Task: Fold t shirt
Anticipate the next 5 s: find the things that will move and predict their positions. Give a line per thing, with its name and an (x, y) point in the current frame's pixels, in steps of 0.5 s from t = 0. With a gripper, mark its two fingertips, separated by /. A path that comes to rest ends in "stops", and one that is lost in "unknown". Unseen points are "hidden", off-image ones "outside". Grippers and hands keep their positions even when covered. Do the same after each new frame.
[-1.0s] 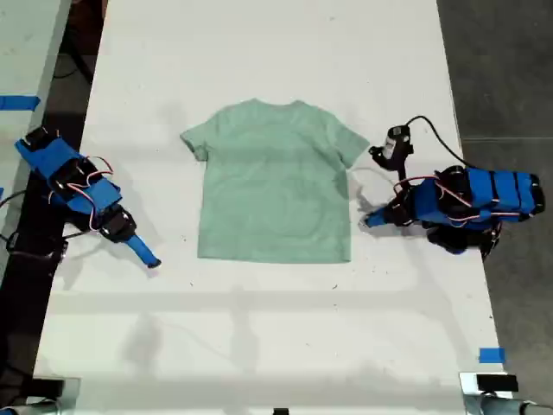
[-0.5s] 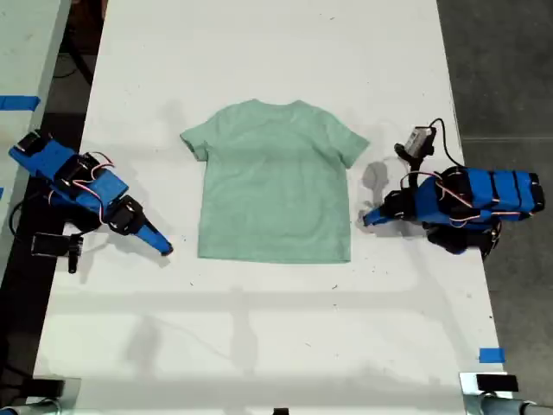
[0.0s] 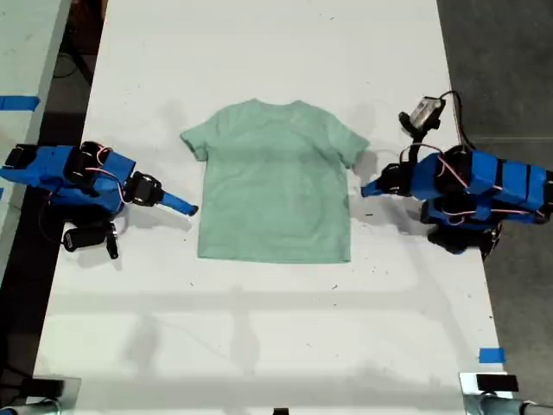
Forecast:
robot's right gripper: (365, 192)/(365, 192) (368, 143)/(350, 139) (366, 148)/(342, 141) (369, 155)/(350, 147) (363, 153)/(356, 149) (351, 136)/(351, 136) (302, 127)/(302, 127) (282, 150)/(270, 150) (316, 127)/(290, 122) (379, 183)/(369, 180) (375, 202)/(371, 202)

